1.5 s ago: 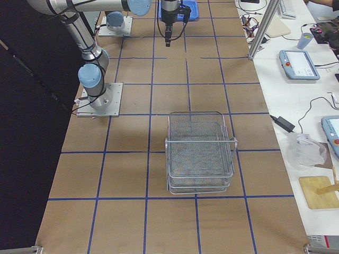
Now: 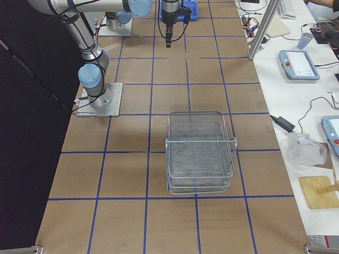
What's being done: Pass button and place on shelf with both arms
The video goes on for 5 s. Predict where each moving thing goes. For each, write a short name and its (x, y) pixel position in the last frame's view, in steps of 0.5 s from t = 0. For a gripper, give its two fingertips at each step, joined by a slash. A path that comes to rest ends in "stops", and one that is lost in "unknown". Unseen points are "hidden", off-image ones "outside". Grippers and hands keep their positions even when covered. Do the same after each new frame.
robot's left gripper: (190, 2)/(180, 3) (189, 5)/(179, 6) (188, 11)/(178, 11) (187, 13)/(178, 13) (185, 13)/(181, 13) (188, 5)/(183, 5) outside (191, 3)/(185, 2) (186, 3)/(179, 2) (181, 3)/(174, 2) (180, 4)/(174, 3)
robot's right gripper: (169, 36)/(168, 47) (169, 36)/(168, 47) (169, 36)/(168, 47) (170, 36)/(168, 47) (172, 36)/(168, 47) (180, 36)/(171, 46) (184, 40)/(170, 47) (185, 38)/(170, 43) (186, 36)/(170, 39) (187, 27)/(169, 29) (184, 23)/(166, 25)

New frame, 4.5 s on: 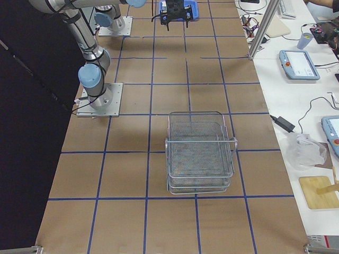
robot's right gripper: (187, 28)/(169, 30) (184, 24)/(167, 25) (181, 17)/(163, 18) (181, 9)/(164, 10) (183, 7)/(167, 8) (181, 5)/(165, 6) stops

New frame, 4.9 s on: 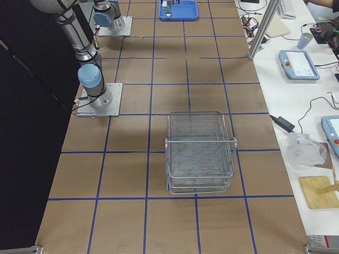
red-capped push button: (171, 3) (170, 3) (170, 2) (171, 2) (171, 2) (171, 2) (172, 3) (173, 5) (178, 14) (184, 36) (186, 66)
robot's left gripper: (177, 2)/(170, 1) (177, 2)/(170, 1) (176, 2)/(169, 1) (176, 2)/(169, 1) (176, 2)/(169, 1) (176, 2)/(169, 1) (178, 1)/(168, 0) outside outside outside outside
robot's right gripper: (179, 4)/(164, 3) (180, 5)/(165, 5) (180, 6)/(165, 5) (177, 7)/(167, 6) (176, 6)/(169, 5) (176, 5)/(169, 5) (176, 5)/(169, 5) (176, 6)/(169, 5) (183, 16)/(175, 16) (190, 42)/(182, 44) (190, 80)/(182, 83)

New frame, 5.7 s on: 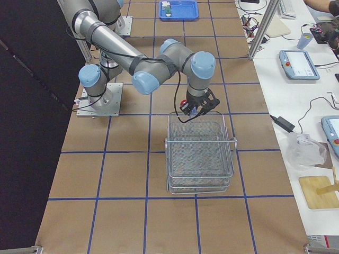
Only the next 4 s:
red-capped push button: (189, 107) (190, 115) (192, 121) stops
robot's right gripper: (194, 110)/(187, 115) (194, 118)/(190, 123) (198, 120)/(195, 127) (202, 114)/(199, 127) (198, 84)/(196, 98) (187, 54)/(186, 66) (178, 40)/(178, 51) (176, 35)/(177, 45) (175, 34)/(176, 45)

